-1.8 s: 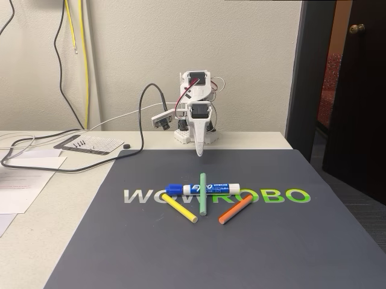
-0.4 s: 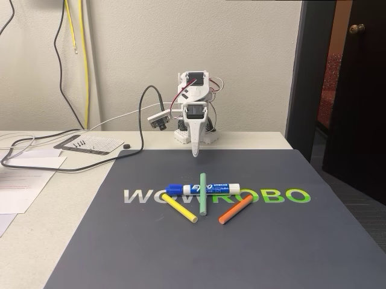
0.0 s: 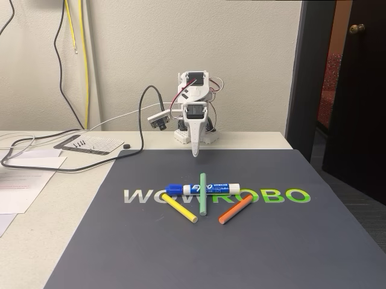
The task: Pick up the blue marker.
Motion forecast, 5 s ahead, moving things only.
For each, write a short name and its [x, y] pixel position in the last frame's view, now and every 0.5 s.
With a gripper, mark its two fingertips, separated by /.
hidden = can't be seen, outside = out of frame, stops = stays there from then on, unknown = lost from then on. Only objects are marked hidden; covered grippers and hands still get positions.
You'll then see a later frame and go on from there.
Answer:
gripper: [195, 155]/[195, 155] [195, 155]/[194, 155] [190, 155]/[190, 155] [191, 155]/[191, 155] [193, 142]/[193, 142] [193, 123]/[193, 123] [192, 103]/[192, 103] [179, 116]/[179, 116] [167, 127]/[166, 127] [174, 124]/[174, 124] [188, 126]/[188, 126]

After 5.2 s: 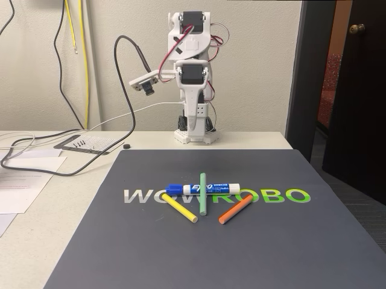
blue Expo marker: [203, 189] [203, 189] [203, 189] [203, 189] [203, 189] [203, 189] [203, 188] [203, 187] [201, 185] [201, 175] [197, 148]
green chalk stick: [203, 194] [203, 194] [203, 194] [203, 194] [203, 194] [206, 194] [208, 195] [209, 195] [209, 195] [210, 194] [210, 199]
gripper: [191, 129]/[191, 129] [188, 141]/[188, 142] [184, 161]/[184, 163] [189, 171]/[190, 174] [190, 186]/[192, 190] [192, 189]/[194, 194] [197, 189]/[200, 193] [198, 188]/[200, 191] [198, 187]/[199, 189] [197, 177]/[198, 178] [193, 153]/[194, 154]

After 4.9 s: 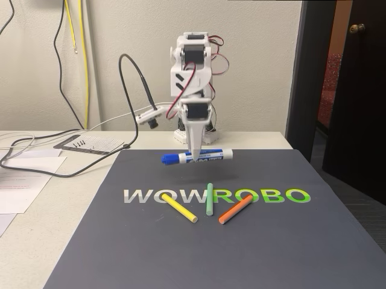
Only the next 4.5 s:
blue Expo marker: [197, 157] [196, 114] [198, 85] [203, 70] [205, 82] [201, 110] [193, 124] [191, 127] stops
gripper: [193, 158]/[194, 159] [192, 118]/[193, 118] [194, 90]/[194, 88] [199, 69]/[199, 66] [202, 85]/[201, 81] [196, 116]/[196, 113] [191, 129]/[190, 126] [187, 130]/[186, 127] [188, 130]/[187, 128] [190, 132]/[189, 130]

